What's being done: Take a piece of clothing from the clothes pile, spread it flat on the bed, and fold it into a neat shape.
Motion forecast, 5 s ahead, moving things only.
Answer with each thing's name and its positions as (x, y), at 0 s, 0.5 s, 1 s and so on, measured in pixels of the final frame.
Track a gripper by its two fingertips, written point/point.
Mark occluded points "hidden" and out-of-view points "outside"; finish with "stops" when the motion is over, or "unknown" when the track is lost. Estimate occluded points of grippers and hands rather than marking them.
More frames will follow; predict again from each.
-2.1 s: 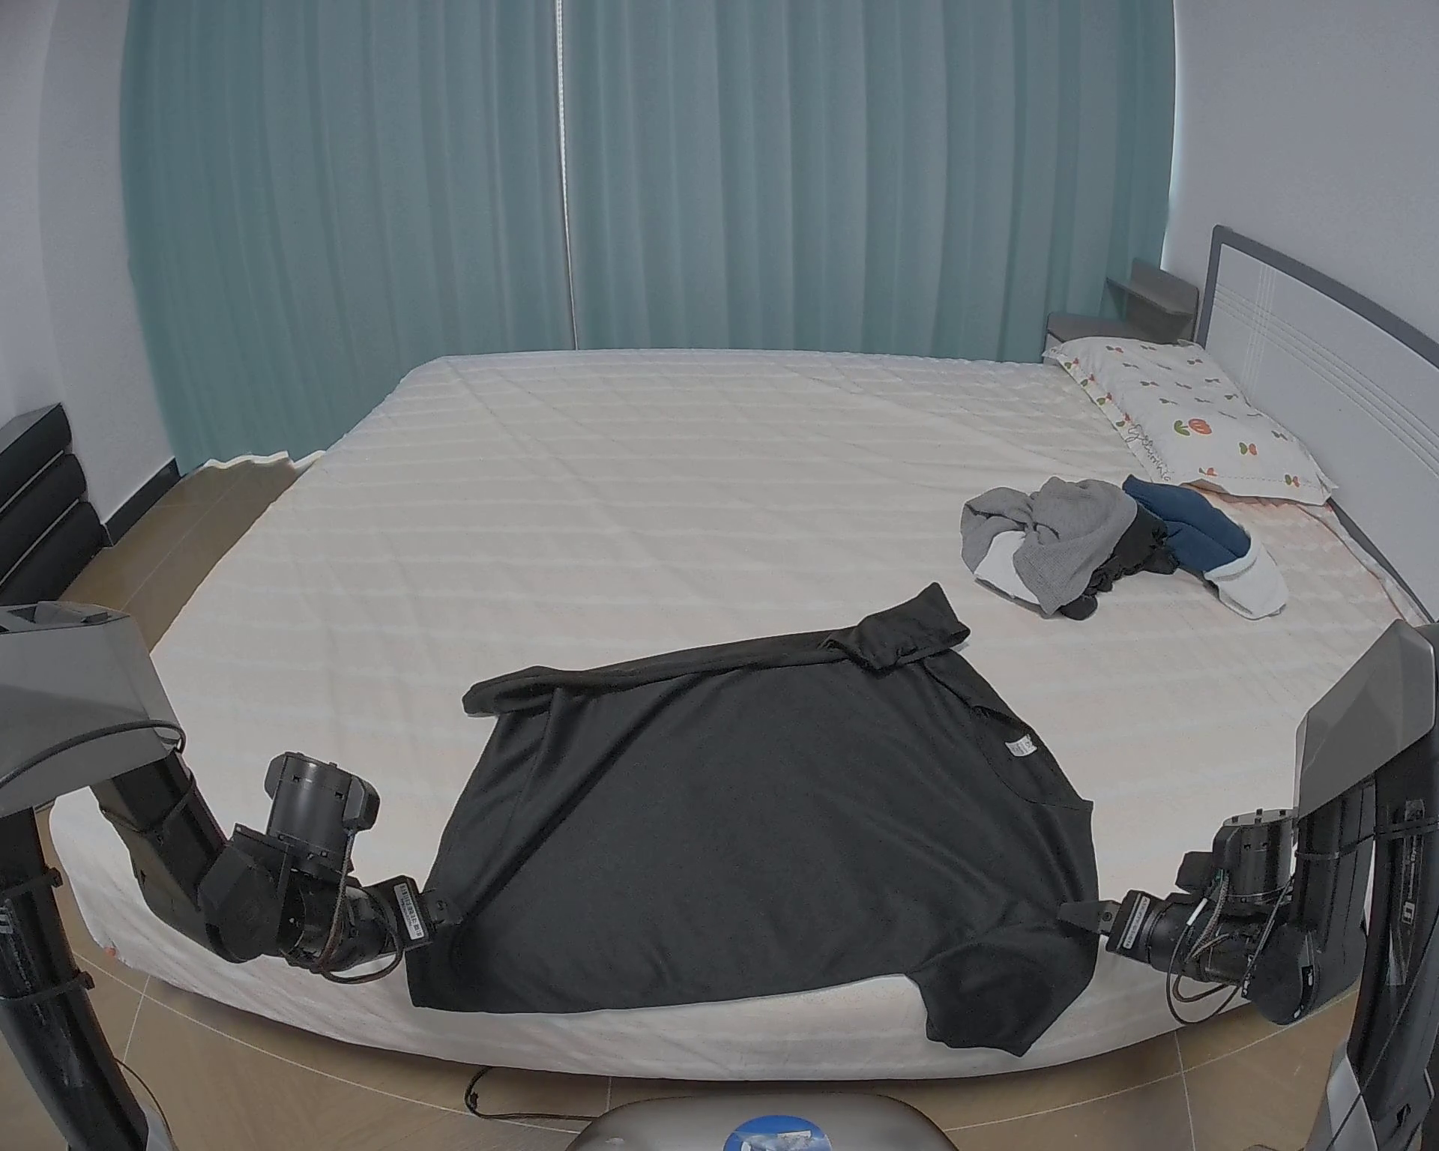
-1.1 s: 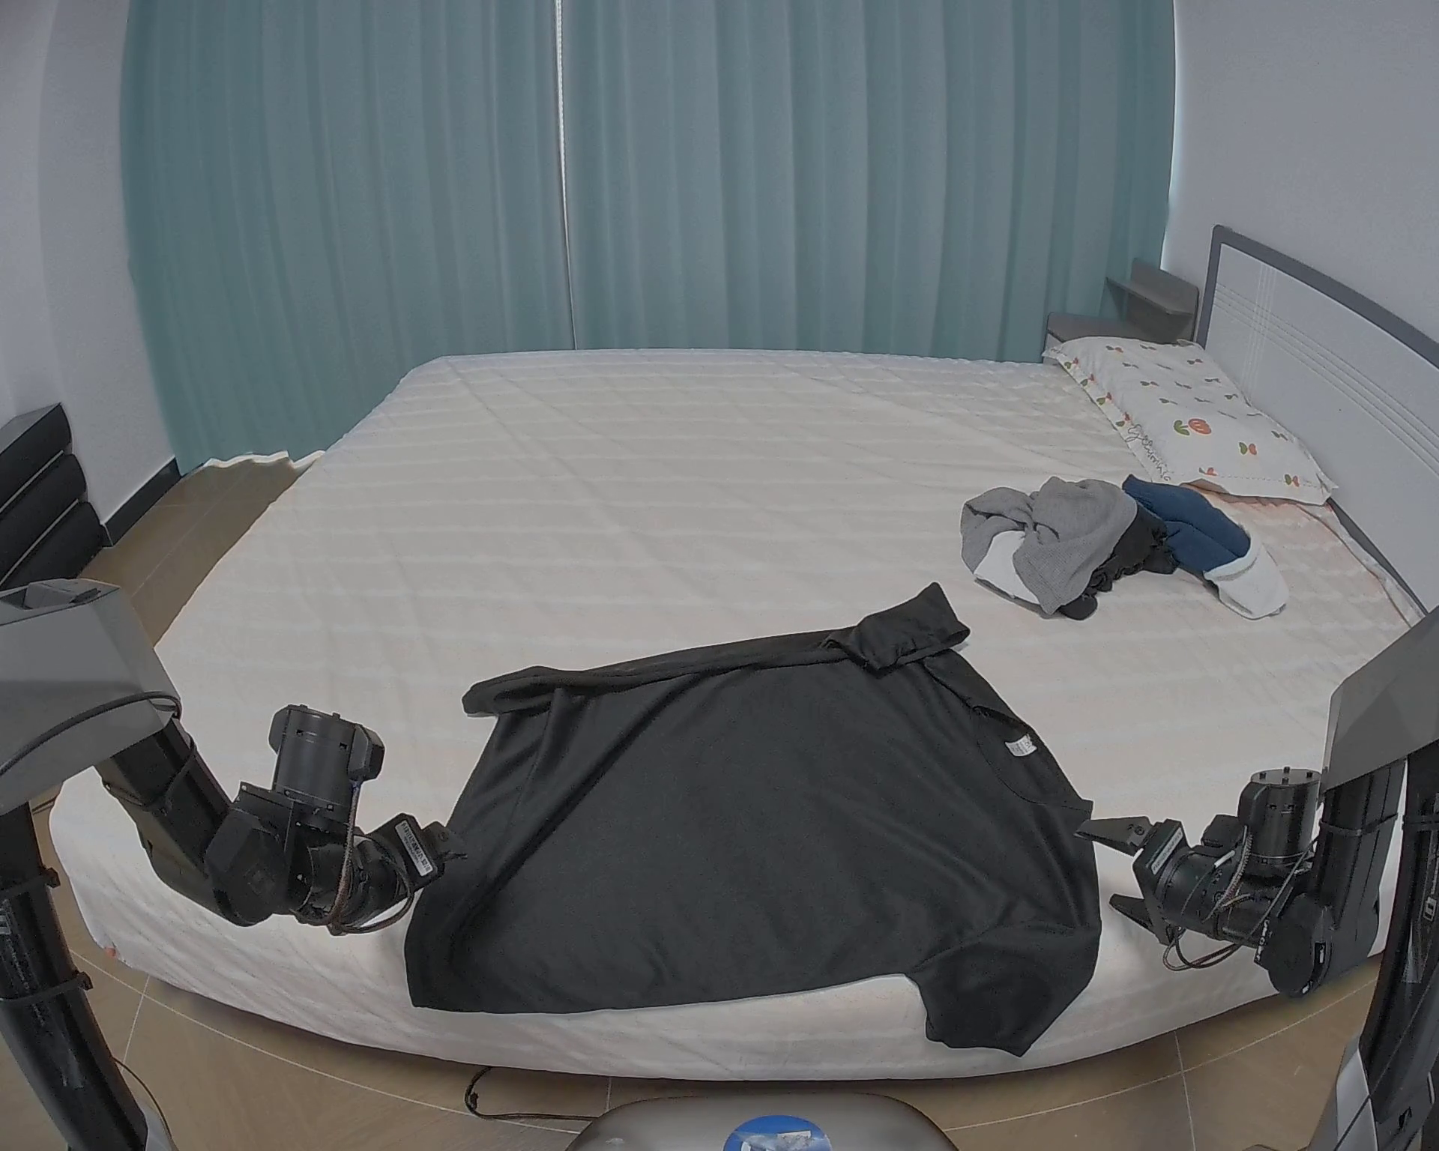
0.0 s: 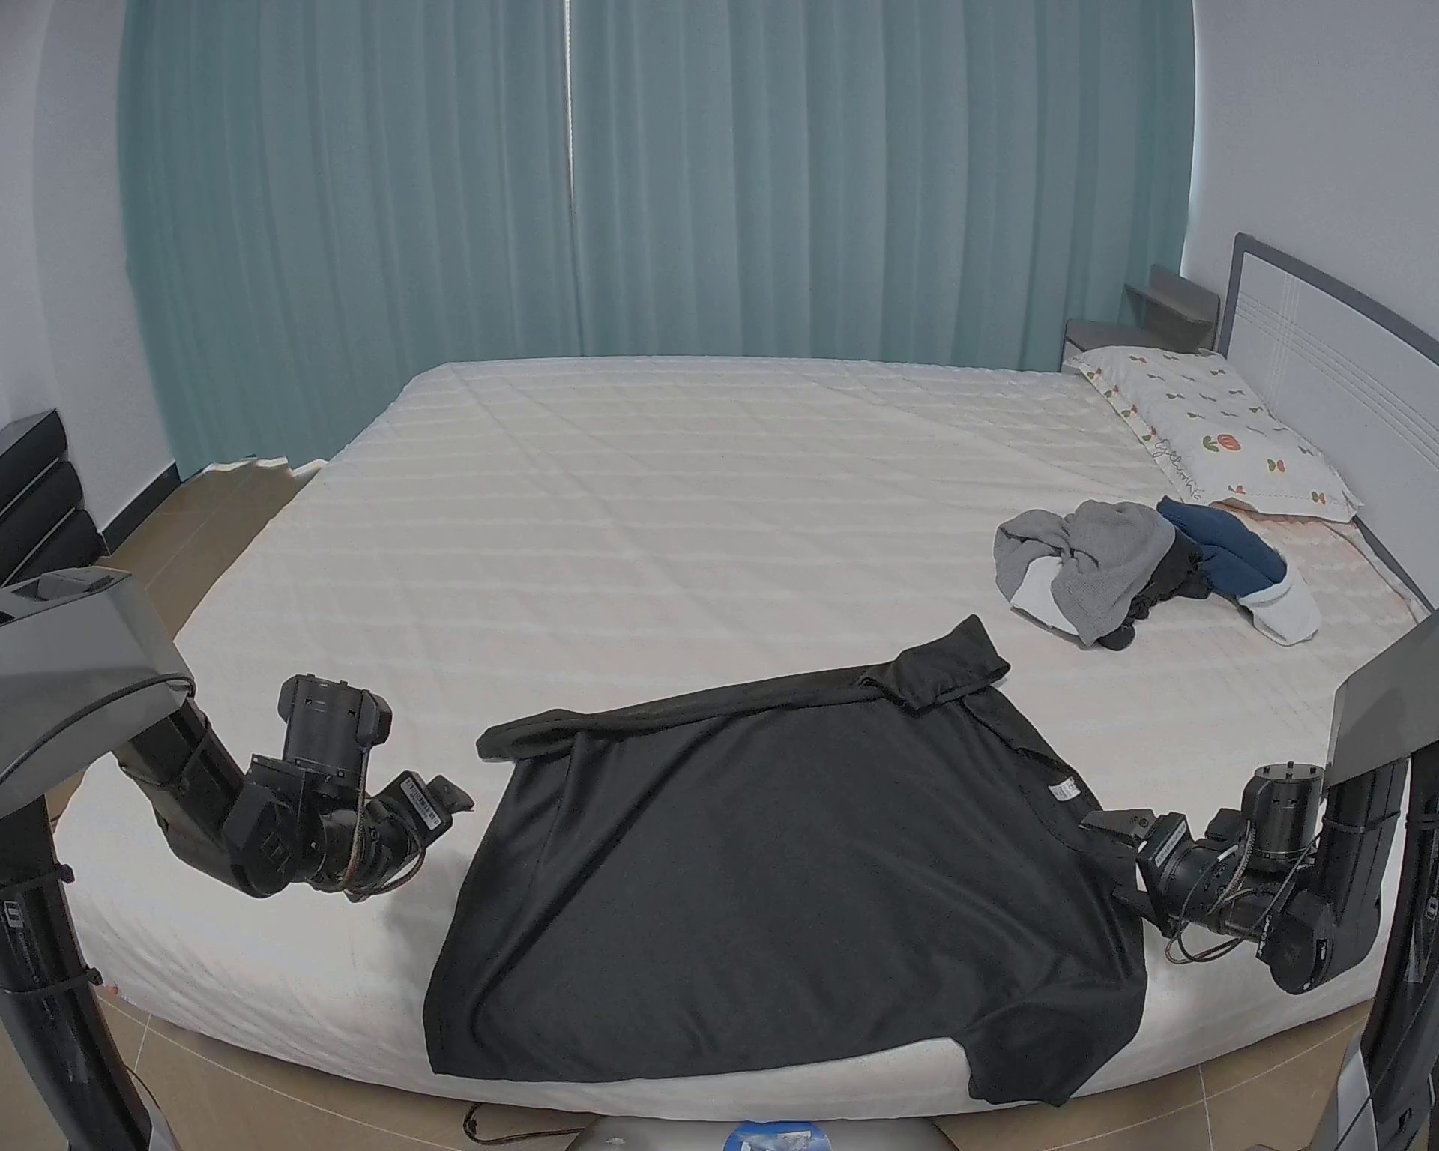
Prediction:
robot's left gripper: (392, 870)/(467, 807) (430, 778)/(501, 715) (453, 779)/(521, 724) (496, 716)/(500, 712) (495, 643)/(499, 640) (490, 643)/(494, 640) (462, 671)/(517, 627) (436, 677)/(489, 614) (409, 796)/(469, 732) (378, 949)/(455, 912) (397, 995)/(480, 968)

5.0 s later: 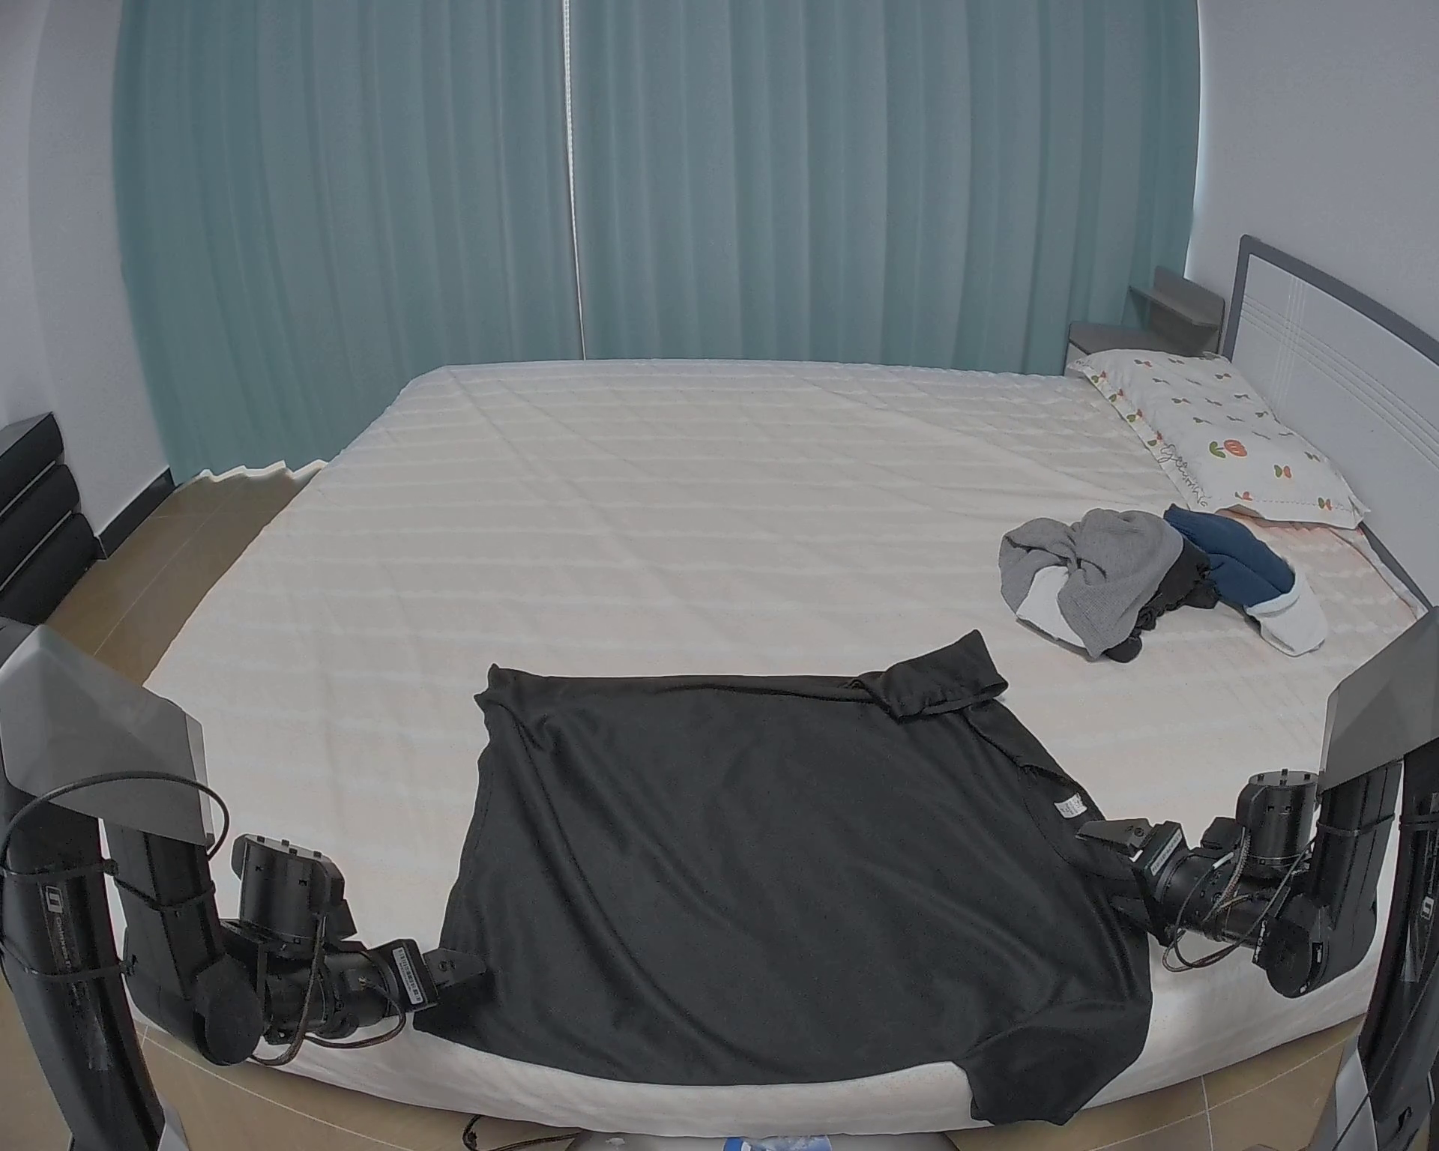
robot's left gripper: (397, 995)/(480, 968) (415, 997)/(459, 985) (408, 1020)/(413, 1020) (392, 1028)/(398, 1028) (375, 1026)/(428, 1026) (386, 958)/(475, 941) (417, 923)/(487, 873) (425, 919)/(486, 859) (426, 911)/(484, 848) stops
robot's right gripper: (1087, 823)/(1116, 892) (1087, 823)/(1116, 891) (1087, 823)/(1116, 892) (1087, 823)/(1116, 891) (1087, 824)/(1117, 892) (1103, 784)/(1133, 853) (1030, 732)/(1077, 793) (938, 681)/(993, 736) (940, 693)/(992, 745) (983, 667)/(1030, 721) (1033, 647)/(1073, 703)

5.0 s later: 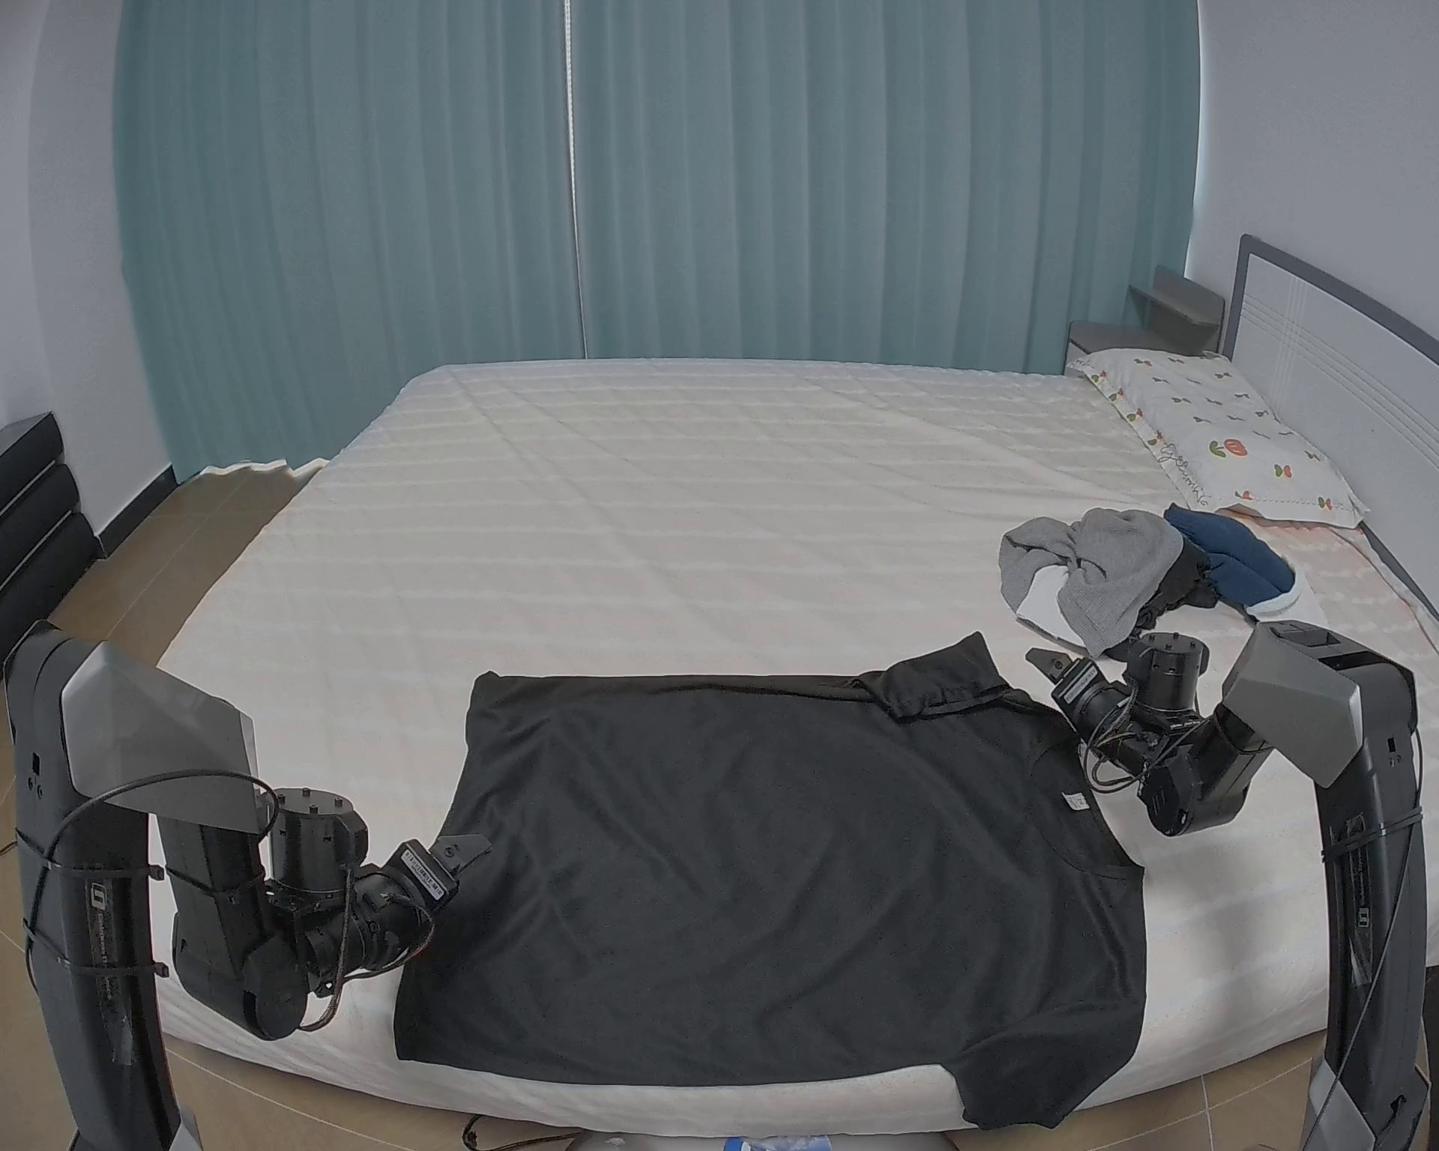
robot's right gripper: (1033, 647)/(1073, 703) (1022, 626)/(1057, 685) (978, 637)/(1020, 697) (896, 636)/(955, 696) (856, 656)/(917, 711) (875, 609)/(930, 663) (892, 558)/(951, 598) (938, 565)/(997, 606) (967, 596)/(1030, 627) (964, 617)/(1027, 647) (999, 635)/(1002, 637)

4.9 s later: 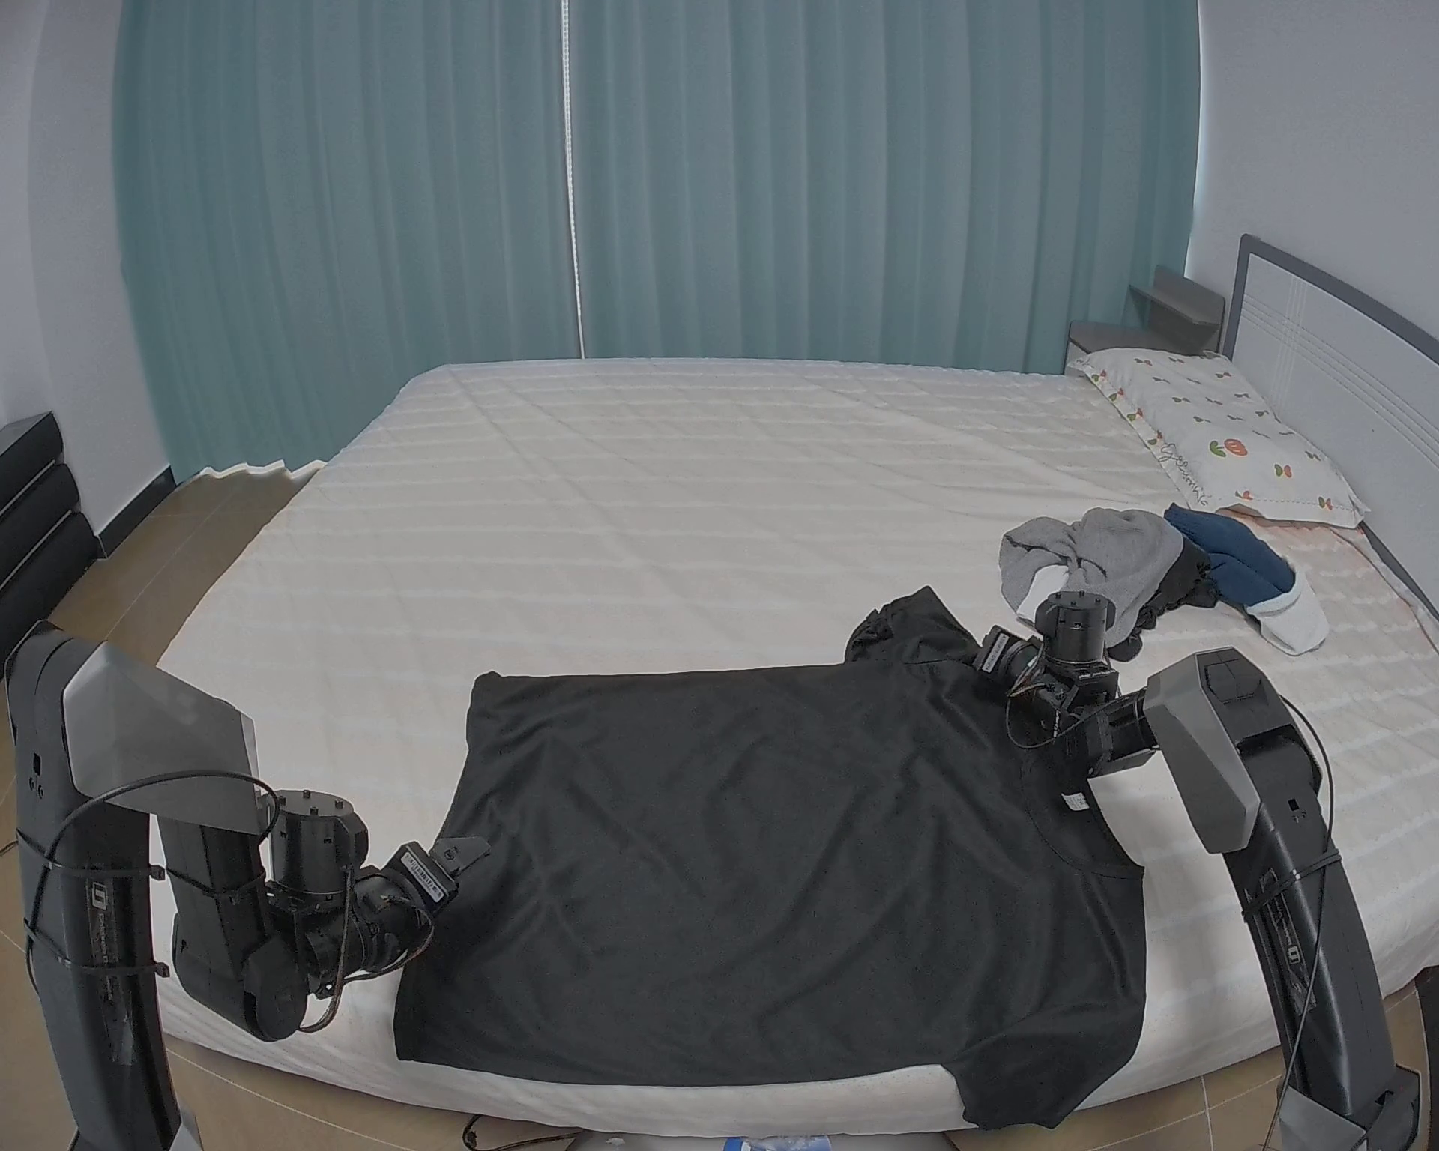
robot's right gripper: (994, 631)/(1004, 636) (1013, 626)/(1016, 628) (1027, 612)/(1030, 614) (989, 613)/(1041, 644) (985, 635)/(1045, 671) (1013, 661)/(1023, 666) (1034, 626)/(1038, 628) (1029, 629)/(1033, 631) (1010, 635)/(1068, 674) (1026, 646)/(1082, 685) (1055, 689)/(1061, 693)

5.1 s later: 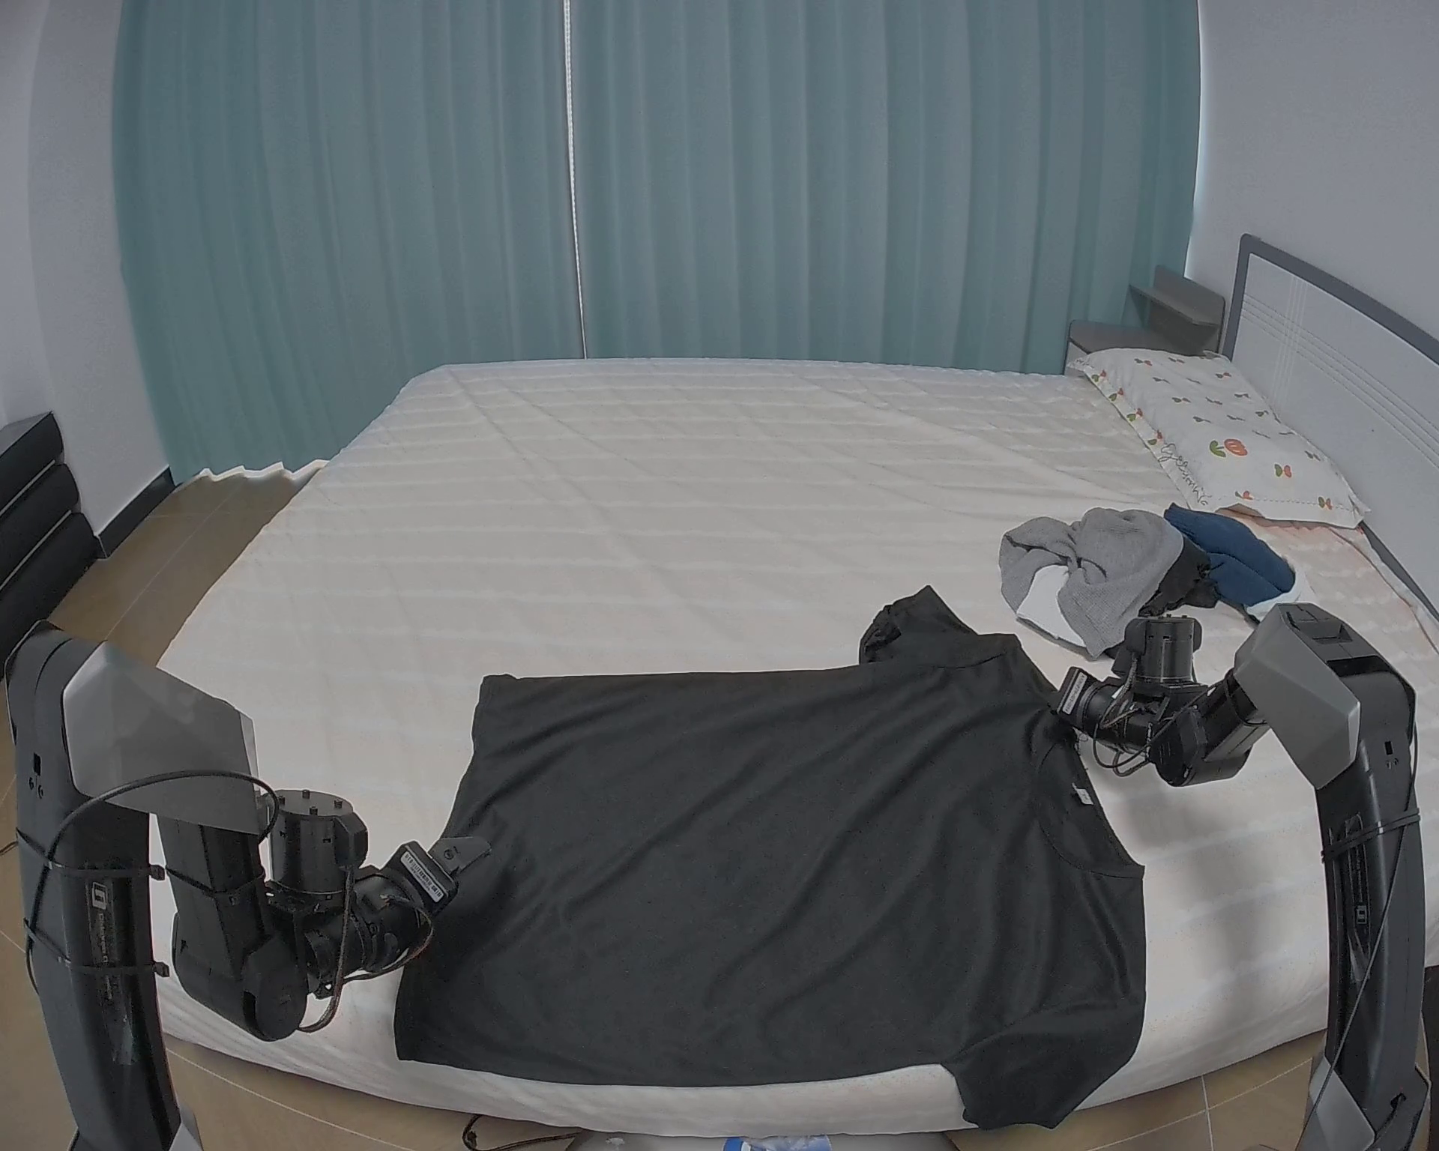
black T-shirt: (794, 866) (796, 866) (796, 866) (798, 845) (800, 824) (796, 812) (788, 806) (780, 815) stops
robot's left gripper: (426, 910)/(484, 847) (426, 910)/(484, 847) (425, 914)/(482, 851) (415, 927)/(471, 863) (414, 965)/(472, 903) (429, 965)/(485, 900) (435, 960)/(495, 897) (375, 965)/(443, 924) (374, 984)/(446, 957) (392, 983)/(470, 963) (389, 987)/(468, 966)
robot's right gripper: (1060, 690)/(1062, 692) (1071, 692)/(1074, 694) (1057, 687)/(1113, 726) (1090, 759)/(1147, 801) (1112, 813)/(1148, 868) (1107, 863)/(1139, 920) (1100, 872)/(1134, 927) (1098, 875)/(1132, 929) (1091, 882)/(1127, 934) stops

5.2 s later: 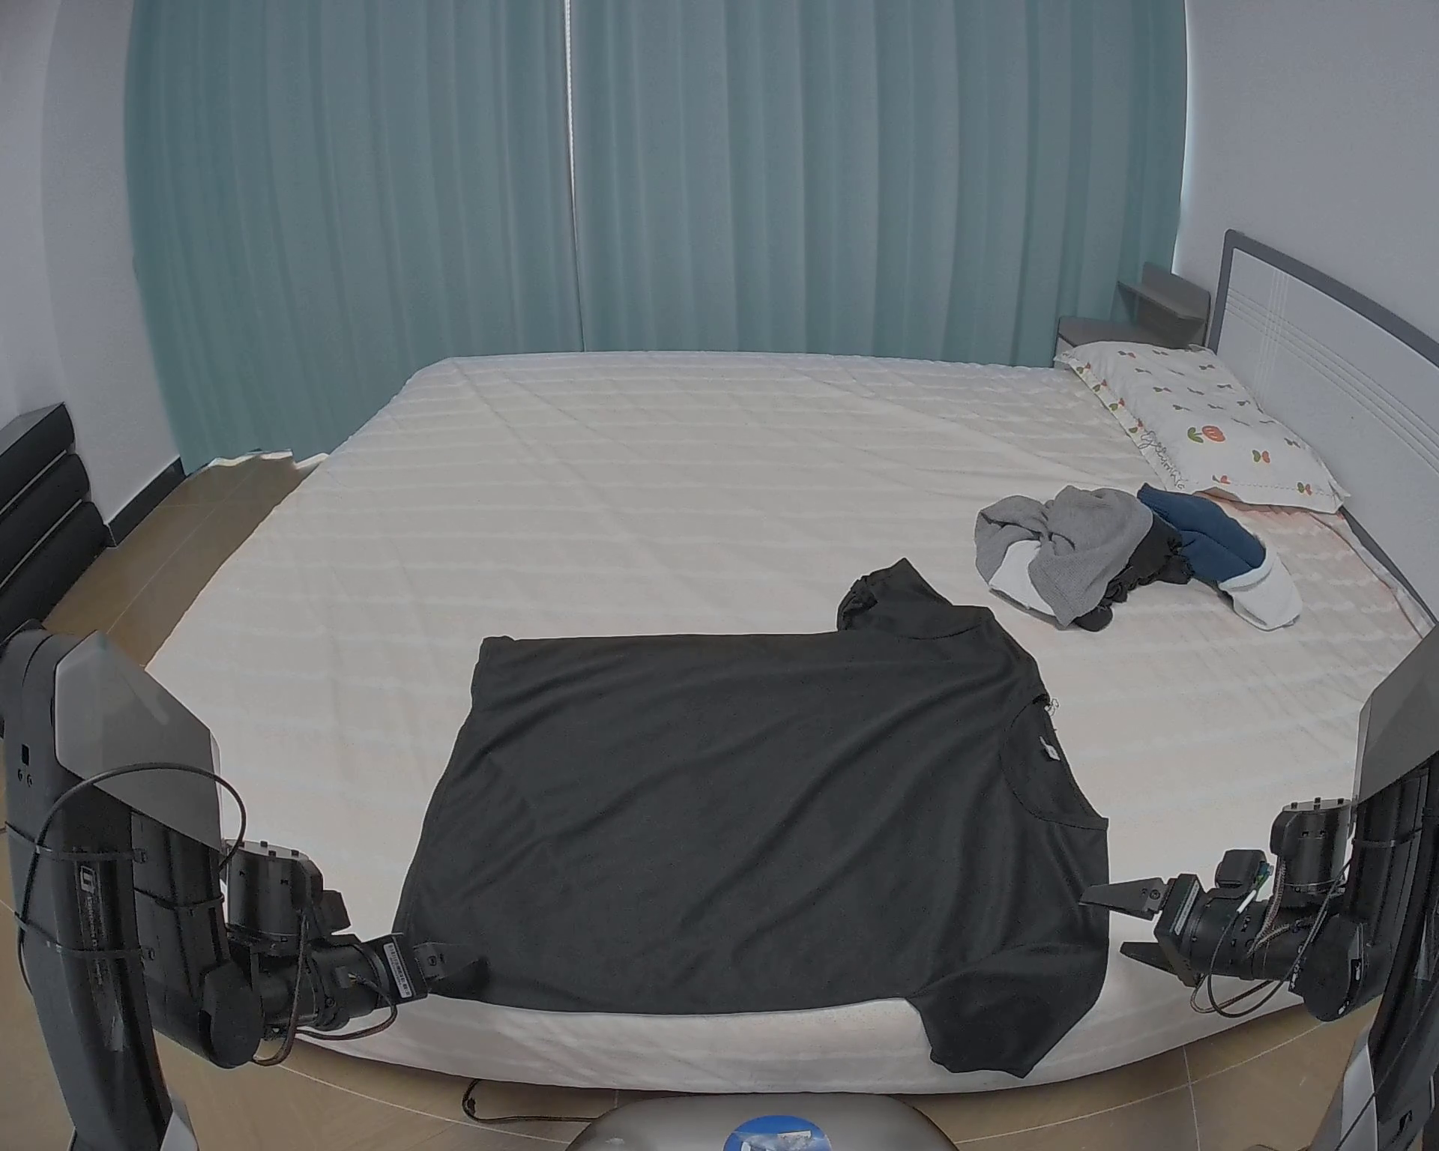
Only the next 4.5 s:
robot's left gripper: (393, 977)/(472, 956) (424, 973)/(431, 971) (419, 973)/(423, 971) (412, 953)/(416, 951) stops
robot's right gripper: (1089, 887)/(1126, 937) (1089, 887)/(1126, 937) (1090, 888)/(1137, 932) (1062, 882)/(1116, 921) (1085, 865)/(1090, 869) (1084, 791)/(1087, 793) (1059, 795)/(1111, 833) (1060, 888)/(1114, 914) (1044, 901)/(1087, 919) (1110, 925)/(1113, 926)

